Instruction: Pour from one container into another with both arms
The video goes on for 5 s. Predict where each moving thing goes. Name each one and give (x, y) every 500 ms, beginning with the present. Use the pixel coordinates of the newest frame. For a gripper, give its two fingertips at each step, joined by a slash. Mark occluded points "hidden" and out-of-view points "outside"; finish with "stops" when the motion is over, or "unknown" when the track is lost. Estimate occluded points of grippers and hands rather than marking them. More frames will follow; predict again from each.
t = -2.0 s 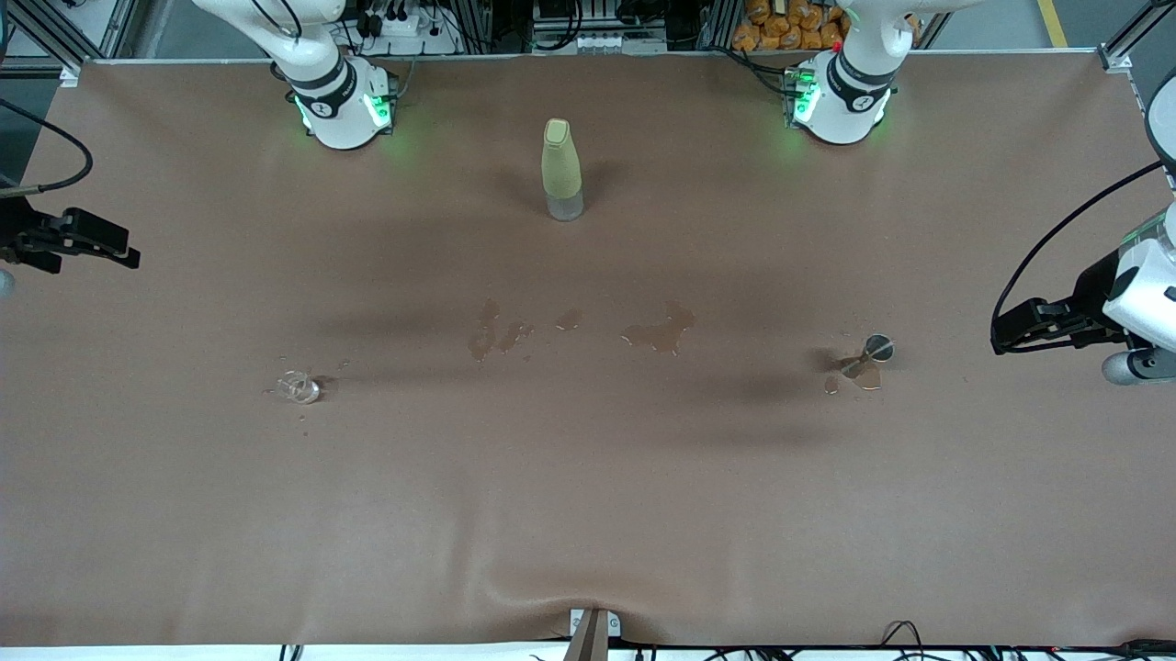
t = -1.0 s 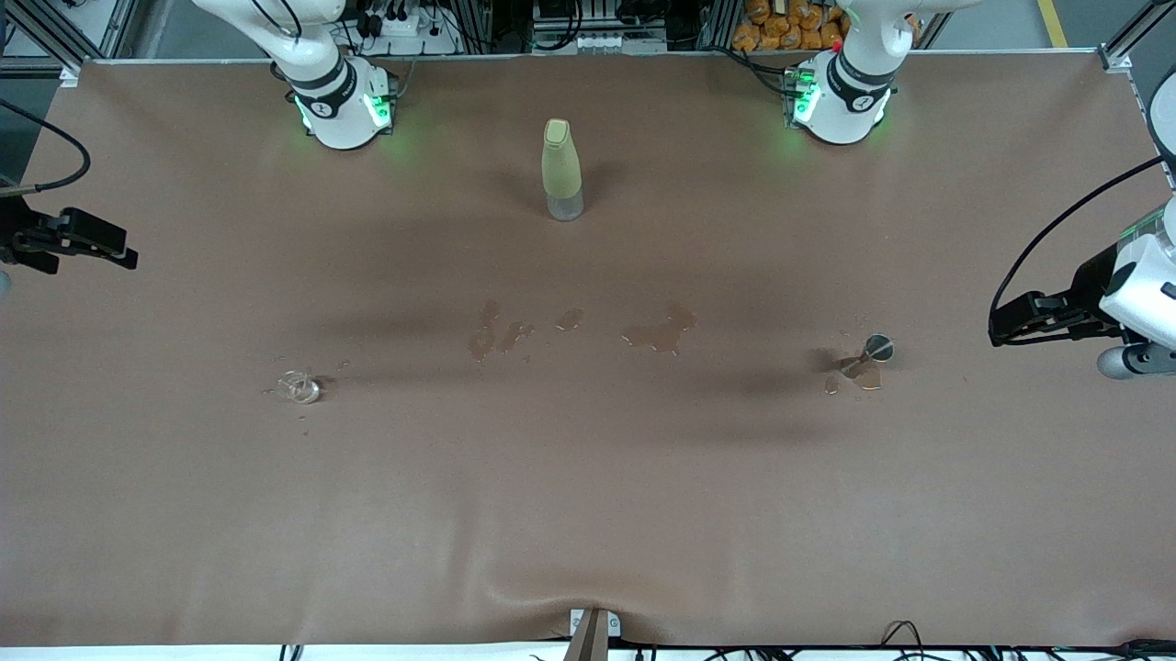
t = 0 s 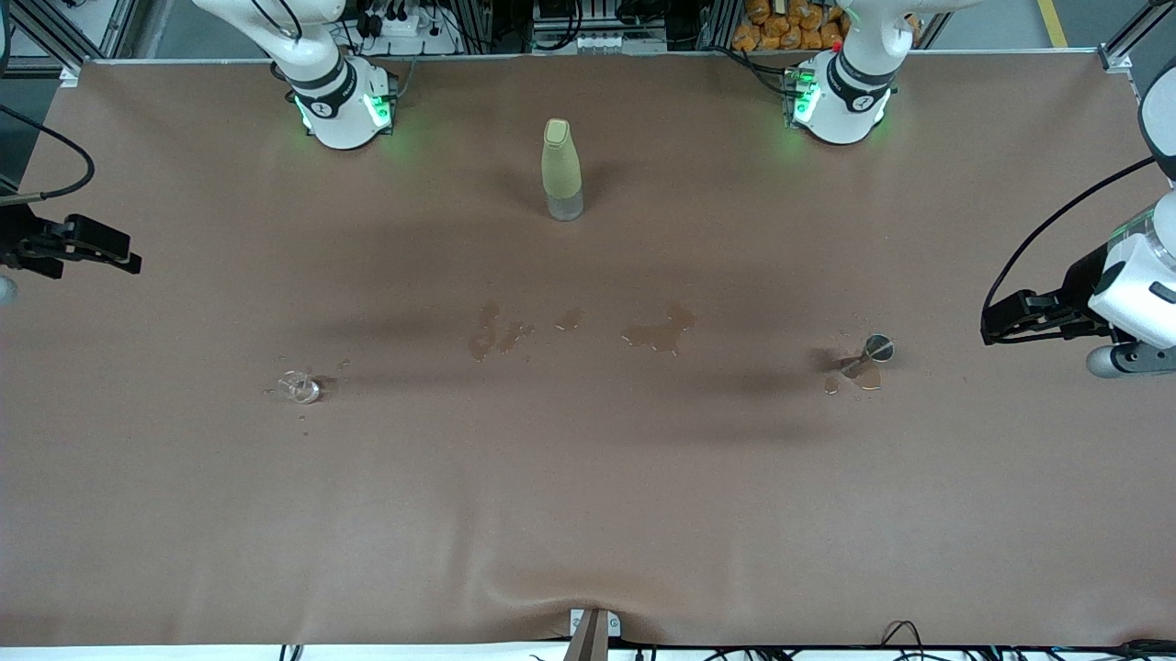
robot's right gripper: (64, 272)/(137, 267) (62, 272)/(135, 268) (56, 272)/(130, 267) (57, 272)/(132, 267) (16, 267)/(95, 258) outside/(47, 235) outside outside (63, 331)/(79, 271) (154, 365)/(163, 313) (217, 388)/(229, 341)

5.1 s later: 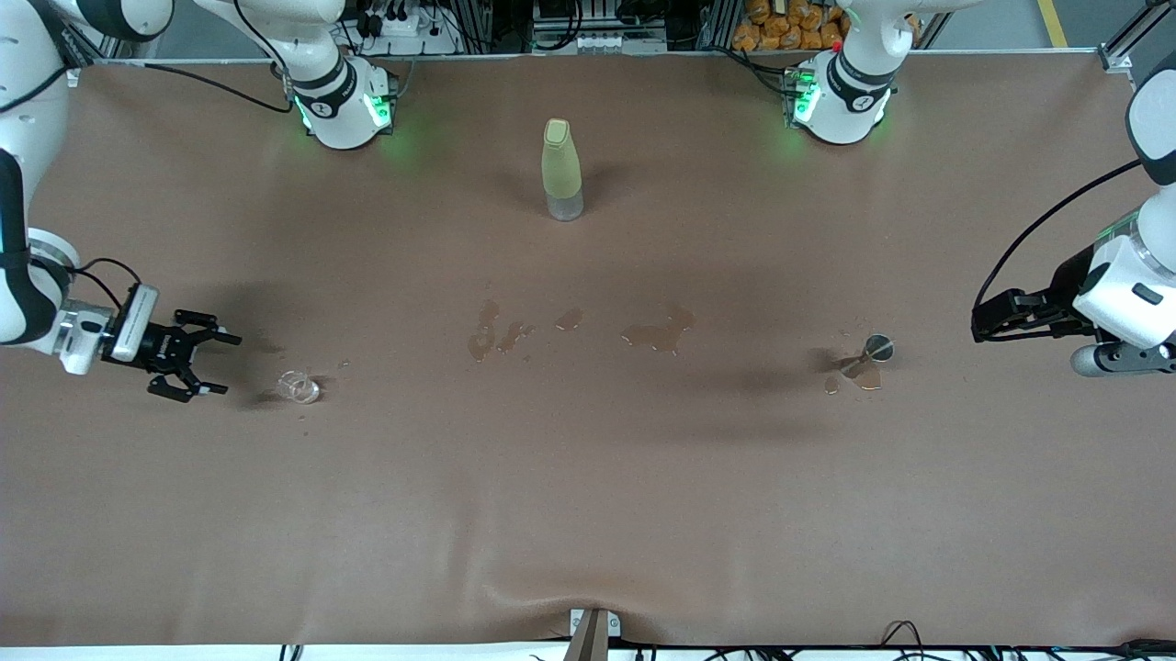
small clear glass cup: (298, 386) (298, 386) (298, 386) (298, 386) (298, 386) (299, 386) (302, 386) (306, 383) (303, 379) (298, 375) (282, 362)
robot's right gripper: (226, 390)/(239, 344) (245, 400)/(263, 355) (276, 403)/(293, 360) (286, 407)/(305, 364) (301, 407)/(318, 364) (316, 410)/(334, 367) (317, 411)/(335, 368) (321, 408)/(336, 373) (331, 396)/(334, 389) (328, 396)/(331, 388) (318, 378)/(320, 369)

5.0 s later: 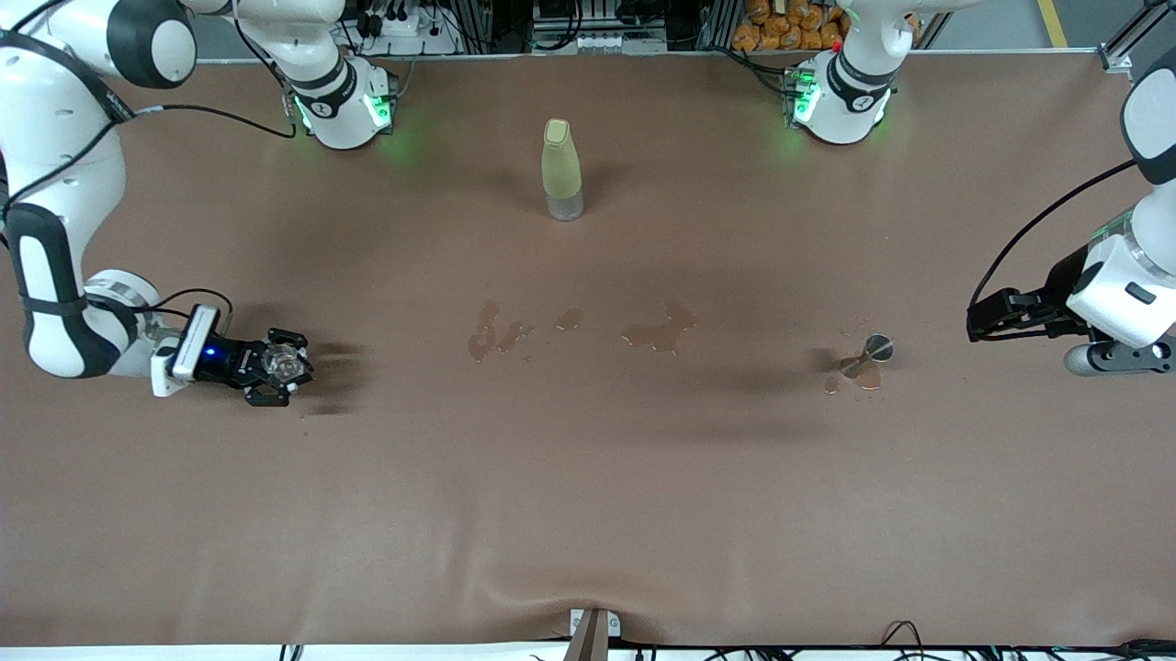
small clear glass cup: (283, 364) (253, 337) (229, 309) (221, 283) (233, 266) (258, 260) (284, 255) (308, 253) (346, 249) (400, 239) (443, 230)
robot's left gripper: (973, 336)/(1044, 331) (973, 336)/(1044, 331) (973, 335)/(1044, 331) (973, 336)/(1044, 331) (973, 336)/(1044, 331) (973, 336)/(1044, 331) (973, 335)/(1043, 331) (935, 354)/(998, 351) (958, 361)/(1010, 378) (954, 325)/(980, 366) (932, 313)/(940, 365)
robot's right gripper: (318, 379)/(321, 371) (299, 352)/(300, 343) (279, 320)/(280, 309) (270, 289)/(271, 278) (287, 271)/(286, 261) (315, 266)/(314, 255) (332, 258)/(332, 248) (356, 257)/(355, 246) (397, 253)/(396, 242) (450, 240)/(449, 229) (504, 232)/(503, 221)

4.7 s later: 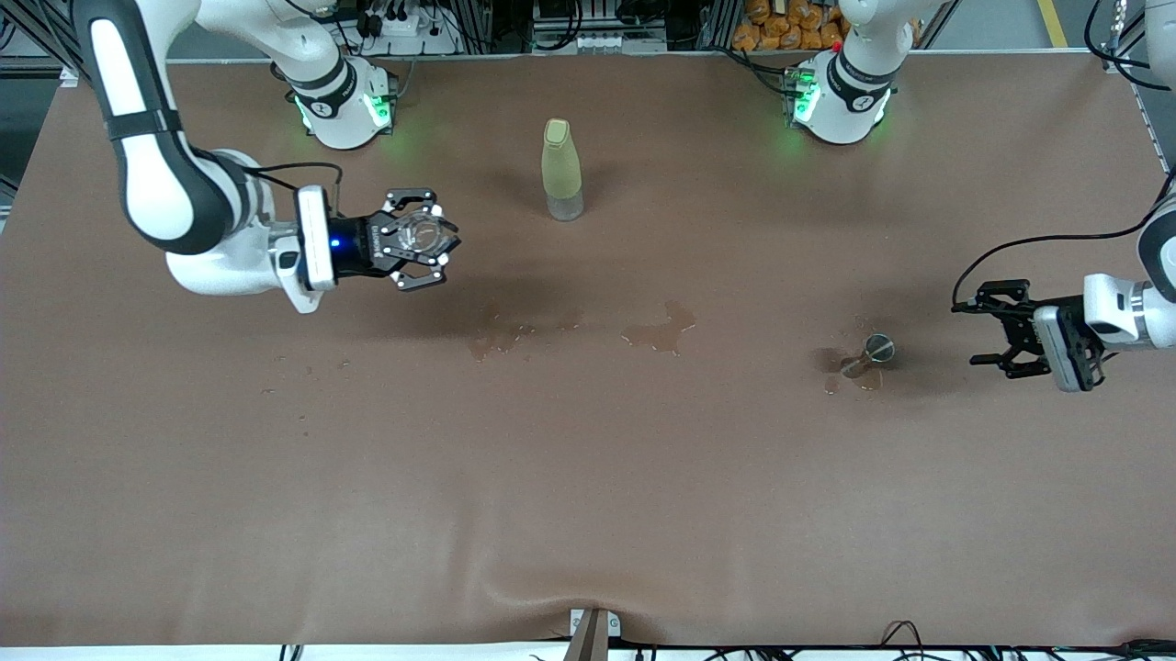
small clear glass cup: (423, 235) (461, 226) (476, 222) (476, 221) (476, 220) (476, 220) (476, 220) (480, 221) (485, 222) (502, 218) (526, 217)
metal jigger: (865, 356) (865, 356) (865, 356) (865, 356) (865, 356) (861, 364) (829, 373) (742, 374) (651, 368) (572, 345) (550, 336)
robot's left gripper: (953, 312)/(971, 359) (913, 317)/(914, 368) (884, 325)/(883, 373) (866, 335)/(865, 380) (857, 346)/(857, 373) (857, 360)/(857, 372) (827, 372)/(826, 384) (748, 377)/(747, 388) (642, 372)/(641, 384) (566, 346)/(566, 357) (546, 336)/(546, 348)
robot's right gripper: (474, 237)/(473, 226) (522, 229)/(521, 219) (525, 226)/(524, 216) (526, 225)/(525, 215) (526, 225)/(525, 215) (526, 225)/(525, 215) (526, 227)/(525, 217) (531, 230)/(531, 219) (533, 229)/(532, 219) (549, 223)/(548, 213) (580, 222)/(580, 211)

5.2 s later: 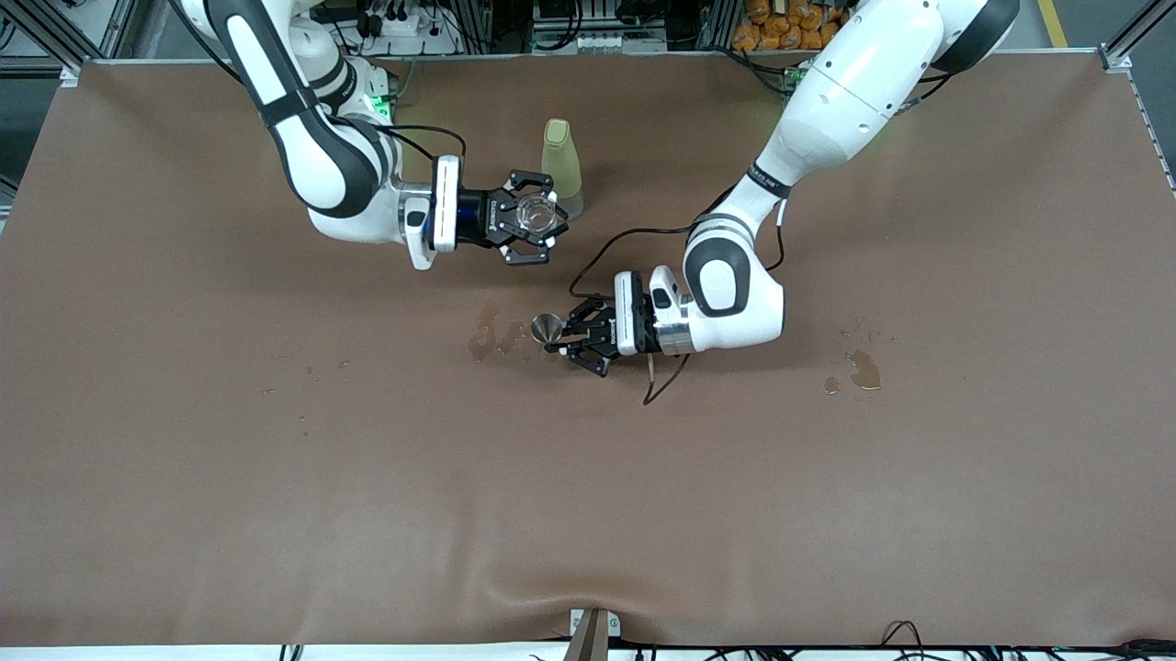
small clear glass cup: (535, 217) (536, 225) (542, 237) (547, 249) (551, 262) (553, 268) (553, 272) stops
robot's right gripper: (583, 226)/(583, 216) (582, 236)/(583, 226) (586, 243)/(588, 233) (599, 262)/(600, 253) (599, 268)/(600, 258) stops

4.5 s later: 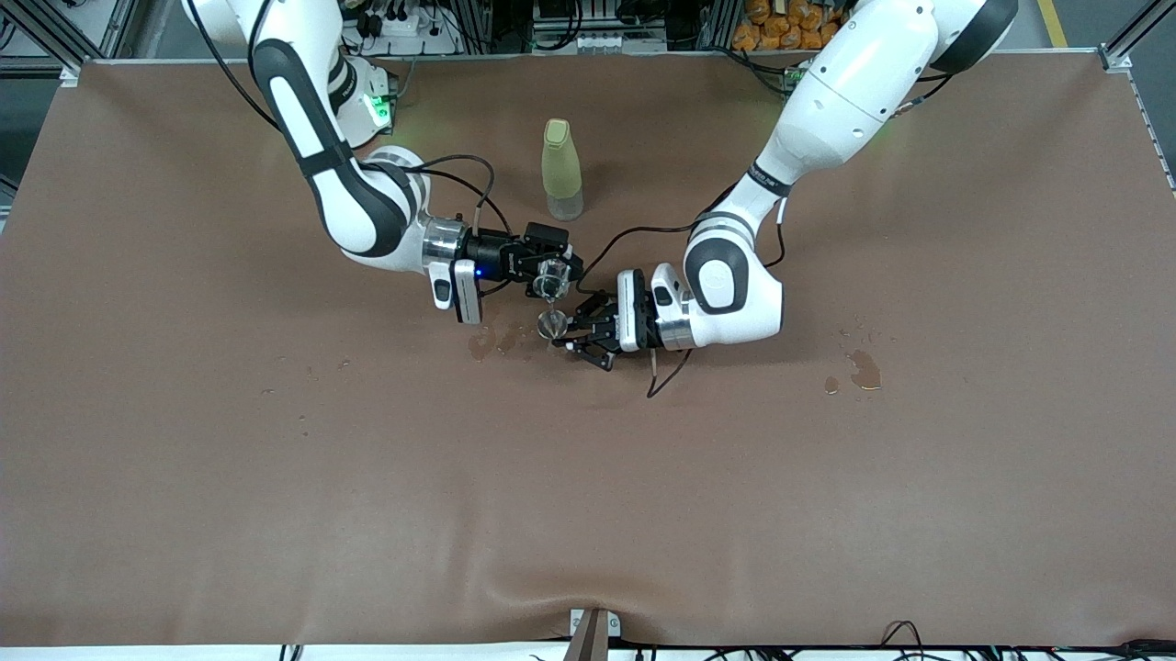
small clear glass cup: (551, 279) (551, 280) (551, 281) (551, 281) (551, 281) (553, 281) (551, 281) (550, 281) (536, 284) (460, 272) (315, 248)
metal jigger: (551, 332) (551, 332) (551, 332) (551, 330) (551, 330) (553, 331) (555, 331) (556, 332) (565, 332) (600, 331) (675, 324)
robot's left gripper: (552, 330)/(552, 341) (552, 329)/(552, 341) (553, 329)/(553, 340) (553, 329)/(553, 340) (553, 329)/(553, 340) (553, 329)/(553, 340) (555, 331)/(555, 341) (556, 332)/(556, 342) (561, 332)/(561, 342) (596, 332)/(596, 342) (671, 323)/(671, 333)
robot's right gripper: (597, 274)/(597, 267) (597, 273)/(597, 267) (597, 273)/(597, 267) (597, 272)/(597, 268) (597, 272)/(597, 268) (598, 269)/(598, 266) (599, 267)/(598, 265) (599, 268)/(599, 264) (589, 279)/(589, 271) (516, 279)/(516, 267) (358, 250)/(355, 237)

